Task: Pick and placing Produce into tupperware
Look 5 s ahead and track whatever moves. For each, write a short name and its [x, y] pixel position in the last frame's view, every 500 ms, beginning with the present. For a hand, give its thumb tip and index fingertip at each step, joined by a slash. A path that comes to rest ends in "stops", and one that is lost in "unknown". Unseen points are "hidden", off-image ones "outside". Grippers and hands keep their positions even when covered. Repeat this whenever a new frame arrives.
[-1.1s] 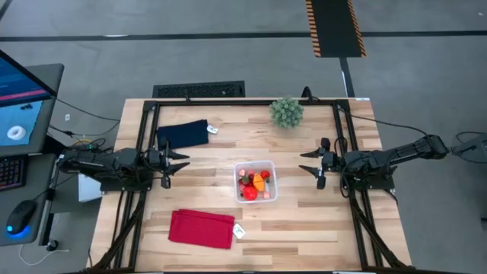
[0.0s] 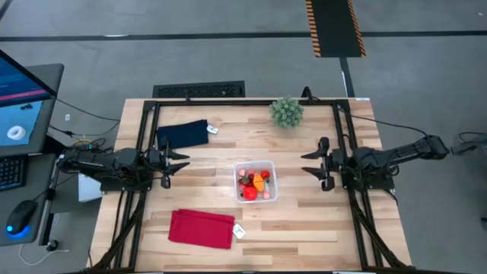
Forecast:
human hand: outside outside outside outside outside outside outside outside [28, 227]/[9, 212] [30, 221]/[16, 204] [30, 220]/[19, 203]

